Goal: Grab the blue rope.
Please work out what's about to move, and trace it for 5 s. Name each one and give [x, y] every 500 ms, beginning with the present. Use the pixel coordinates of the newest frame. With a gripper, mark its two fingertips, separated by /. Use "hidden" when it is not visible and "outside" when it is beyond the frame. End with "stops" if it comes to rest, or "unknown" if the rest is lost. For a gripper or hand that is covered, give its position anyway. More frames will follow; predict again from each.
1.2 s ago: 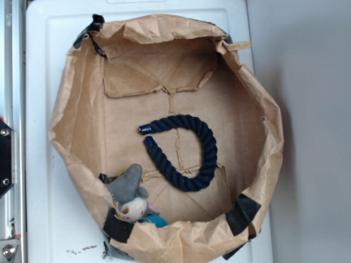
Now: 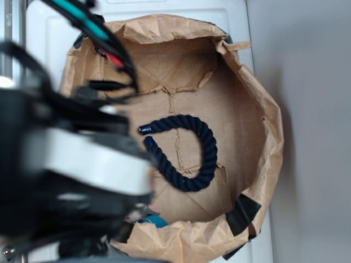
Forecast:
black robot gripper: [107, 170]/[112, 142] [145, 128]/[152, 97] [156, 122]/[163, 91] [156, 122]/[164, 92] [163, 125]/[170, 95] [174, 134]/[180, 106] [188, 139]/[194, 112] [204, 138]/[212, 111] [208, 129]/[218, 102] [199, 123]/[208, 96] [193, 126]/[201, 100]

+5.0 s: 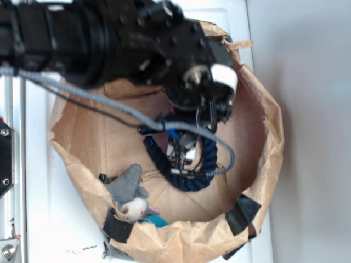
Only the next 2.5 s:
dark blue rope: [185, 152] [183, 153] [178, 156] [174, 160] [168, 167] [160, 170]
black robot gripper: [193, 126]/[201, 100] [190, 134]/[199, 111] [185, 136]/[192, 118] [180, 138]/[187, 122] [173, 140]/[180, 125] [167, 133]/[177, 111]

